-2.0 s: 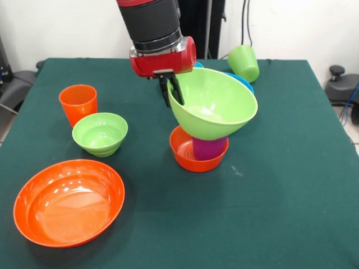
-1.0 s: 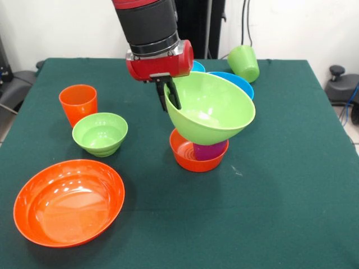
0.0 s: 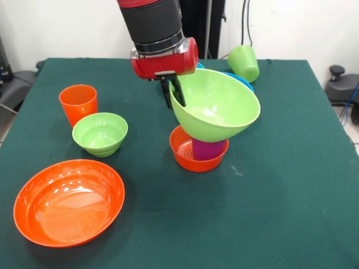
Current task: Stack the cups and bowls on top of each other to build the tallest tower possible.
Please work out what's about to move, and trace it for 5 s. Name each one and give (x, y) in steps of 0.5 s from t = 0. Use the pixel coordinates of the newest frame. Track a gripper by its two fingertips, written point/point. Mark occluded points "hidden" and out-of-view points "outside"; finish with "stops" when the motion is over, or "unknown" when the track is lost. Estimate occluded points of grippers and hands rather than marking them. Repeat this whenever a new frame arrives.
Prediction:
large green bowl: (214, 104) (216, 100) (219, 99) (220, 99) (221, 98) (219, 98) (211, 96) (211, 91) (218, 85) (224, 81) (225, 80)
gripper: (180, 108)/(180, 108) (182, 103)/(182, 103) (185, 102)/(185, 102) (185, 102)/(185, 102) (186, 102)/(186, 102) (185, 102)/(185, 102) (176, 100)/(176, 100) (176, 96)/(176, 96) (187, 89)/(187, 89) (192, 85)/(192, 85) (192, 85)/(192, 85)

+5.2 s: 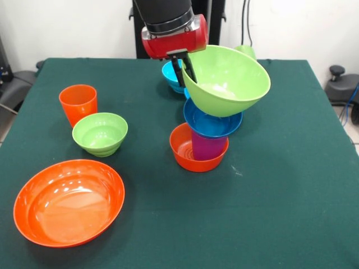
large green bowl: (225, 80) (226, 80) (226, 82) (227, 84) (229, 86) (226, 91) (220, 98) (218, 103) (215, 107) (215, 104) (221, 97)
small blue bowl: (213, 118) (213, 118) (213, 116) (214, 115) (217, 112) (217, 115) (213, 120) (210, 124) (209, 127) (209, 125) (213, 119)
gripper: (192, 85)/(192, 85) (193, 85)/(193, 85) (193, 87)/(193, 87) (194, 89)/(194, 89) (197, 94)/(197, 94) (194, 99)/(194, 99) (187, 105)/(187, 105) (184, 111)/(184, 111) (182, 113)/(182, 113) (181, 110)/(181, 110) (192, 105)/(171, 108)

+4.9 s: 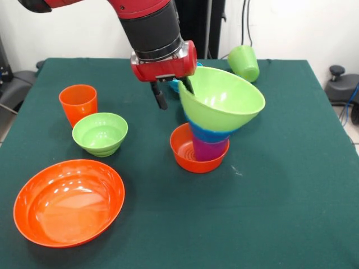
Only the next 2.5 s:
small blue bowl: (213, 120) (216, 113) stops
gripper: (190, 106)/(173, 108) (194, 106)/(173, 109) (196, 108)/(176, 110) (196, 106)/(176, 109) (193, 83)/(172, 86) (195, 49)/(172, 52)

